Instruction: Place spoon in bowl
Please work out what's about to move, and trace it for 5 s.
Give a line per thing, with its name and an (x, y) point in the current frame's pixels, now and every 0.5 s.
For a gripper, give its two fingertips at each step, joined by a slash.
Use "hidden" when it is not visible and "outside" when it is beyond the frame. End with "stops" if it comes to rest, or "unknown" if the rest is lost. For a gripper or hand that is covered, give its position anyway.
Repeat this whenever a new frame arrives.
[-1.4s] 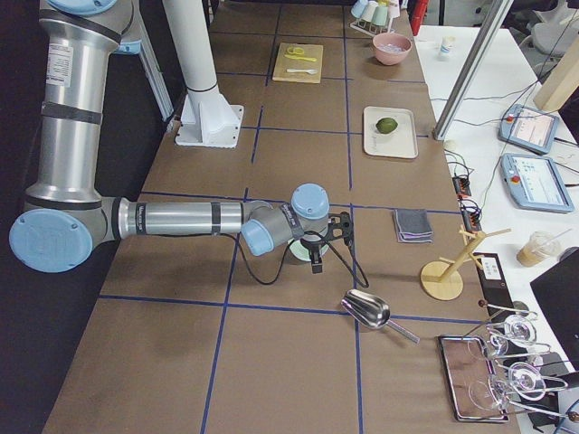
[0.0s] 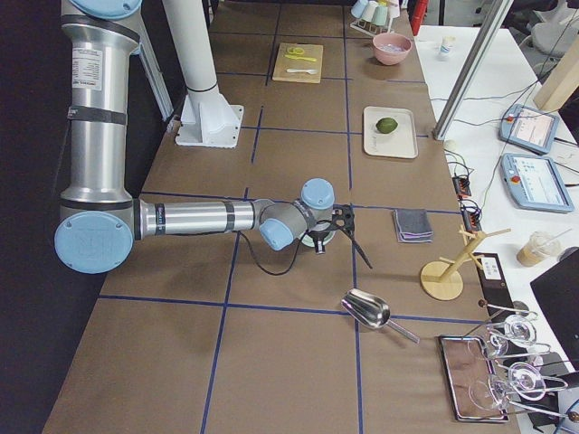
light green bowl: (318, 231) (318, 190) (319, 148) (317, 123) (311, 123) (306, 123) stops
robot's left gripper: outside outside outside outside outside/(333, 1) outside/(334, 2) outside/(334, 3) (340, 2)/(334, 9) (339, 4)/(334, 11) (337, 12)/(333, 19) (325, 26)/(323, 33)
robot's right gripper: (318, 243)/(318, 244) (330, 192)/(330, 193) (327, 145)/(327, 146) (309, 132)/(309, 132) (304, 134)/(304, 135) (301, 135)/(300, 136) (304, 125)/(302, 132) (327, 123)/(326, 140) (342, 171)/(350, 192) (313, 241)/(325, 267) (298, 257)/(308, 286)

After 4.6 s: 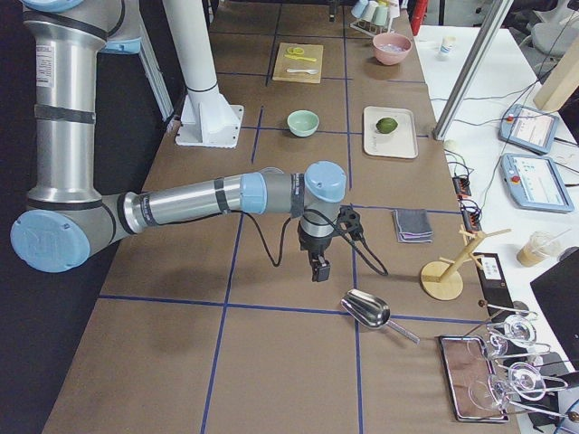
white spoon: (302, 71) (302, 71) (302, 71) (302, 71) (302, 71) (302, 71) (302, 71) (303, 70) (303, 70) (304, 79) (303, 93)
robot's left gripper: (335, 15)/(331, 22) (322, 31)/(320, 39) (310, 53)/(309, 62) (307, 61)/(305, 70) (307, 66)/(305, 73) (306, 68)/(304, 74) (305, 70)/(304, 74) (305, 71)/(304, 73) (305, 70)/(304, 72) (309, 78)/(308, 79) (303, 99)/(303, 101)
robot's right gripper: (306, 249)/(317, 277) (298, 257)/(308, 286) stops

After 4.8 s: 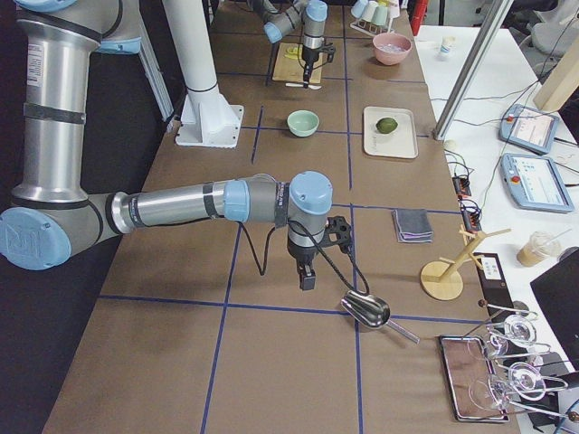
white spoon: (304, 86) (301, 100) (298, 113) (296, 119) stops
robot's left gripper: (306, 88)/(305, 89) (300, 108)/(300, 110) (300, 118)/(300, 120) (301, 117)/(300, 122) (306, 106)/(305, 117) (320, 73)/(316, 83) (330, 26)/(324, 34) outside outside outside outside

